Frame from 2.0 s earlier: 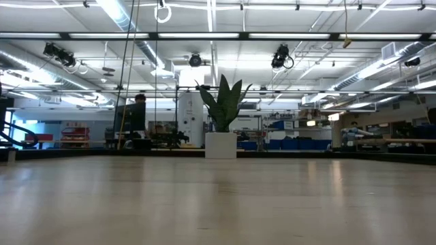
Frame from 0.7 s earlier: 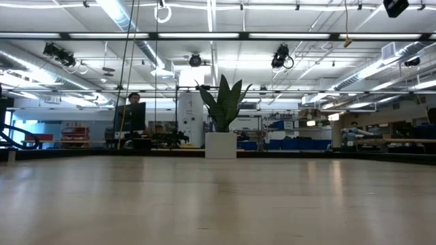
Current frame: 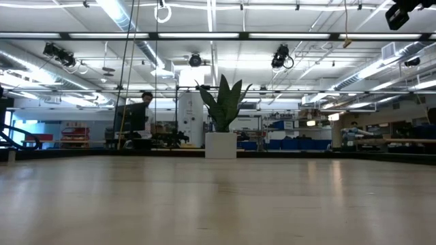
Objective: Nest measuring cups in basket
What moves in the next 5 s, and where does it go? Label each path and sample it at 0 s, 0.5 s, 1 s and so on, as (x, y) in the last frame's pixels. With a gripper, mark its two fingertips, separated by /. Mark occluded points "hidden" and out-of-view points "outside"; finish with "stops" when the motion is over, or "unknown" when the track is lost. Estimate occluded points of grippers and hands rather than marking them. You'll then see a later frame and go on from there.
robot's left gripper: outside outside outside outside outside outside outside (63, 12)/(62, 12) (60, 35)/(58, 34) stops
robot's right gripper: outside outside (388, 2)/(379, 14) outside/(391, 13) outside/(409, 1) outside outside outside outside outside outside

